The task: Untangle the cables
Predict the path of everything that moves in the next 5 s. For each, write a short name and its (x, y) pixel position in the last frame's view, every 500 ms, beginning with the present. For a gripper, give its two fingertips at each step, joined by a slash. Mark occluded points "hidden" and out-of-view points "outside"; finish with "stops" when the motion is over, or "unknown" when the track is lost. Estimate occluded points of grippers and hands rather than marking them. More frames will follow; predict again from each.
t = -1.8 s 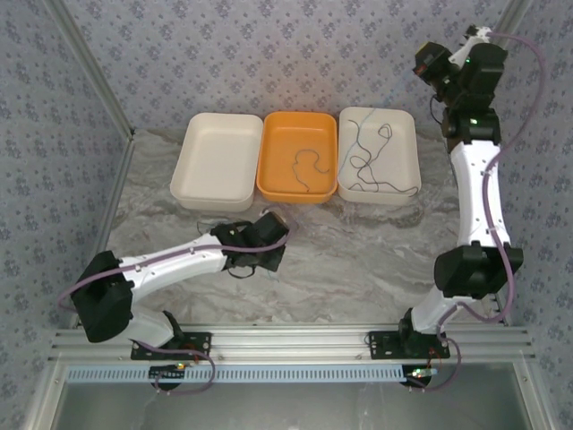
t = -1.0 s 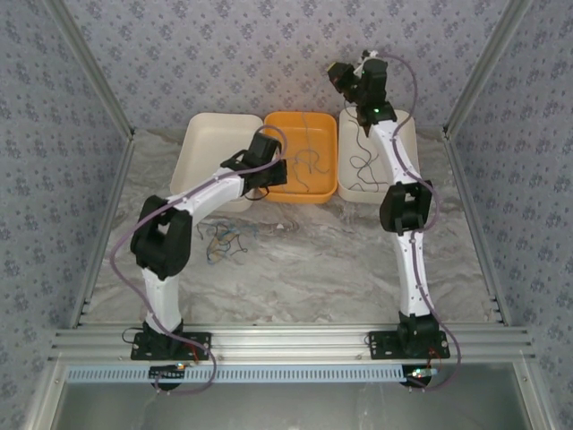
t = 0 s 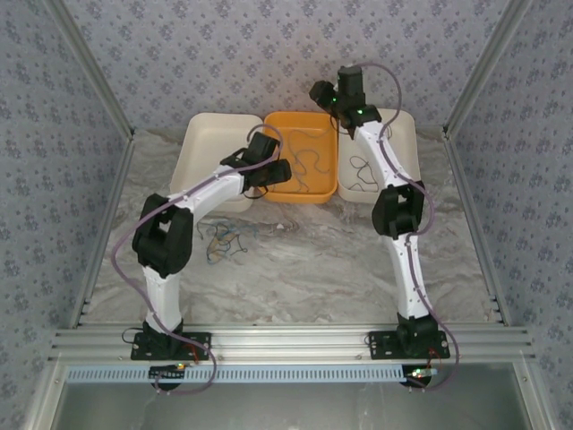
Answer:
yellow cable: (220, 245) (220, 245) (220, 245) (220, 245) (220, 244) (229, 239) (266, 222) (279, 222) (278, 226) (278, 228) (301, 229)
black cable: (224, 239) (224, 239) (224, 239) (224, 239) (224, 239) (233, 238) (267, 228) (278, 217) (274, 216) (275, 219) (283, 222)
blue cable: (227, 238) (227, 238) (227, 238) (227, 238) (227, 239) (234, 236) (262, 221) (276, 212) (275, 213) (275, 215) (255, 203)
robot's left gripper: (266, 176)/(284, 172) (242, 176)/(259, 169) (197, 250)/(214, 239) (200, 231)/(209, 226) (209, 232)/(213, 230) (231, 210)/(232, 210) (264, 175)/(264, 175) (273, 178)/(274, 178) (275, 181)/(275, 181) (273, 185)/(273, 185) (218, 162)/(218, 162)
robot's right gripper: (315, 90)/(323, 97) (327, 99)/(338, 104) (263, 222)/(278, 222) (250, 238)/(264, 238) (256, 238)/(269, 238) (272, 241)/(282, 242) (284, 231)/(294, 233) (279, 217)/(290, 217) (280, 223)/(289, 227) (278, 222)/(282, 225) (312, 228)/(312, 228)

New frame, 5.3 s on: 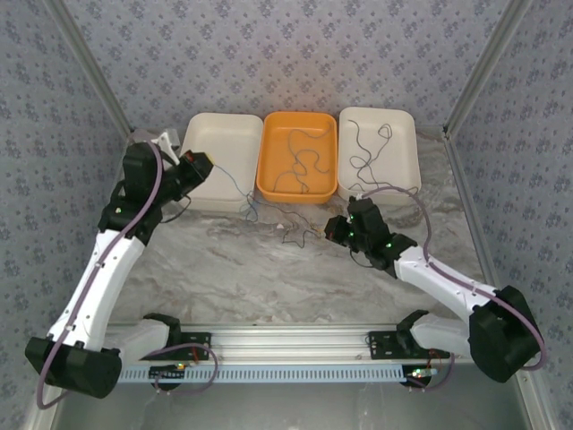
yellow cable: (315, 230) (353, 231) (383, 221) (352, 214) (330, 208) (308, 211) (302, 215) (299, 214) (297, 212) (294, 210) (294, 205)
black cable: (288, 224) (294, 226) (239, 244) (246, 238) stops
blue cable: (243, 196) (258, 200) (199, 235) (210, 229) (220, 228) stops
robot's left gripper: (210, 159)/(210, 159) (206, 171)/(206, 170) (184, 197)/(184, 197) (231, 224)/(231, 224) (241, 225)/(258, 216) (281, 216)/(298, 208) (289, 212)/(296, 209) (291, 208)/(292, 208) (286, 199)/(286, 199) (282, 192)/(282, 192) (281, 191)/(281, 191)
robot's right gripper: (328, 226)/(328, 226) (364, 226)/(365, 226) (393, 218)/(394, 218) (351, 209)/(352, 209) (341, 207)/(342, 207) (318, 212)/(318, 212) (310, 212)/(310, 212) (309, 212)/(309, 212) (306, 224)/(316, 226) (313, 238)/(323, 239) (303, 231)/(313, 230)

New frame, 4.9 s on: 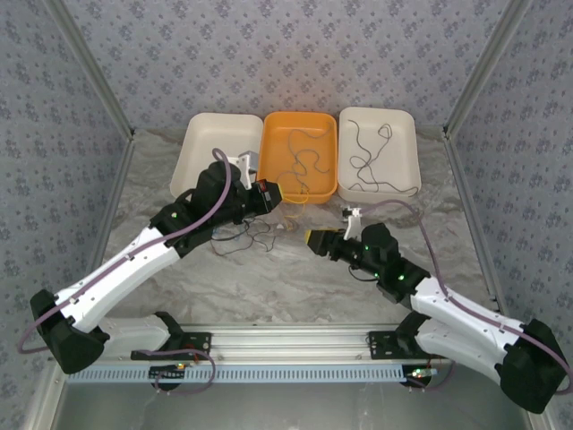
yellow cable: (294, 206) (295, 201) (295, 200) (295, 200) (295, 200) (291, 198) (279, 193) (271, 188) (266, 183) (262, 178) (250, 178)
robot's left gripper: (281, 191)/(281, 191) (280, 191)/(280, 190) (280, 190)/(280, 190) (278, 188)/(278, 188) (278, 189)/(278, 189) (273, 175)/(273, 175) (236, 154)/(236, 153) (212, 151)/(213, 151) (208, 151)/(208, 151) (198, 149)/(198, 149) (185, 127)/(185, 127)
robot's right gripper: (306, 233)/(316, 232) (295, 224)/(305, 224) (293, 219)/(296, 219) (294, 221)/(298, 221) (295, 222)/(299, 222) (300, 225)/(301, 225) (317, 234)/(317, 234) (327, 245)/(327, 245) (328, 248)/(328, 248) (323, 231)/(324, 232) (245, 177)/(245, 177)

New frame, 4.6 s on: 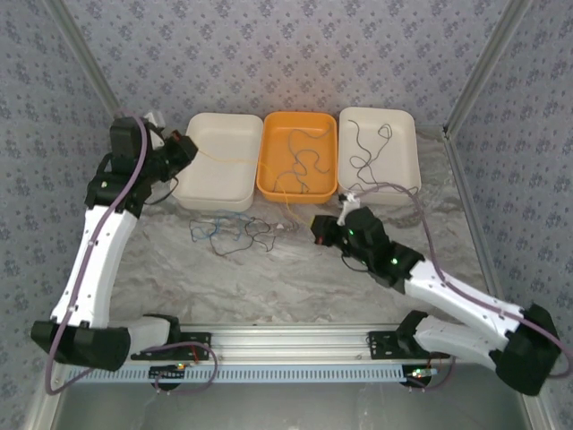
yellow cable: (261, 176) (248, 178) (235, 179) (225, 180) stops
black cable: (246, 238) (246, 238) (246, 238) (246, 238) (246, 238) (246, 238) (250, 238) (269, 234) (306, 255) (310, 255) (314, 254)
blue cable: (220, 228) (220, 228) (220, 228) (220, 228) (220, 228) (220, 228) (224, 227) (230, 227) (262, 241) stops
robot's left gripper: (194, 146)/(194, 145) (185, 126)/(185, 125) (196, 128)/(206, 113) (179, 132)/(192, 114) (202, 228)/(218, 215) (191, 247)/(207, 231) (192, 244)/(206, 227) (195, 241)/(209, 226) (211, 248)/(222, 239) (238, 262)/(251, 256) (243, 259)/(244, 259)
robot's right gripper: (313, 219)/(313, 219) (236, 176)/(236, 176) (227, 181)/(234, 183) (240, 180)/(251, 182) (270, 233)/(282, 233) (266, 235)/(277, 235) (289, 226)/(289, 226) (346, 198)/(346, 198) (382, 215)/(382, 215) (382, 214)/(383, 215) (387, 214)/(388, 214)

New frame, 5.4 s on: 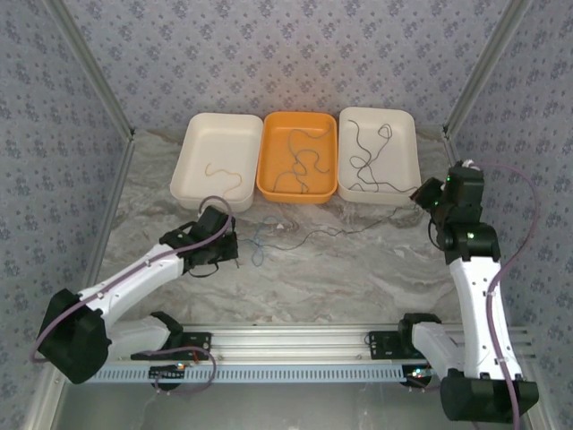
black cable: (321, 233) (324, 217) (334, 229) (346, 236) (355, 241) (349, 237) (318, 224) (289, 223) (289, 225) (296, 240) (291, 241)
blue cable: (260, 239) (242, 245) (268, 244) (294, 245) (312, 246) (301, 243) (224, 228) (163, 223) (183, 214) (214, 199) (229, 187)
robot's left gripper: (230, 248)/(230, 248) (209, 250)/(209, 250) (211, 257)/(231, 252) (242, 245)/(263, 241) (292, 219)/(314, 222) (305, 228)/(305, 228) (188, 201)/(189, 201) (109, 221)/(110, 221) (163, 199)/(163, 199) (214, 189)/(214, 188) (217, 173)/(217, 173)
robot's right gripper: (427, 186)/(428, 186) (457, 163)/(458, 163) (444, 161)/(444, 162) (435, 170)/(435, 170) (429, 181)/(430, 181) (425, 185)/(425, 185) (434, 186)/(434, 186) (449, 192)/(449, 192) (402, 200)/(402, 200) (358, 230)/(370, 234) (297, 234)/(311, 225)

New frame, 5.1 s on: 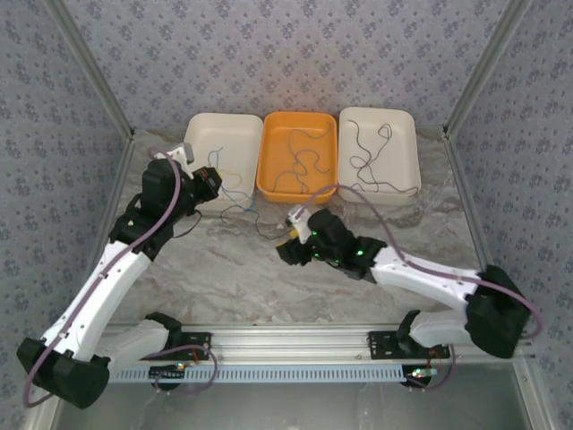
black cable: (288, 239) (288, 237) (291, 231) (322, 230) (331, 183) (364, 115) (382, 105) (378, 129) (376, 148) (375, 158) (375, 158)
blue cable: (229, 185) (228, 185) (219, 170) (223, 215) (238, 253) (242, 261) stops
robot's left gripper: (217, 173)/(217, 173) (216, 172)/(216, 172) (190, 149)/(190, 149) (182, 178)/(183, 178) (219, 239)/(241, 231) (224, 231)/(249, 224) (216, 243)/(241, 237) (213, 249)/(237, 242) (212, 250)/(236, 243) (199, 254)/(223, 242) (209, 247)/(219, 242)
robot's right gripper: (280, 245)/(292, 234) (245, 220)/(255, 211) (260, 223)/(261, 223) (293, 203)/(294, 203) (325, 136)/(325, 136) (390, 52)/(391, 52) (411, 24)/(411, 24) (403, 66)/(403, 66) (382, 129)/(385, 131) (378, 125)/(389, 130) (289, 238)/(299, 235)

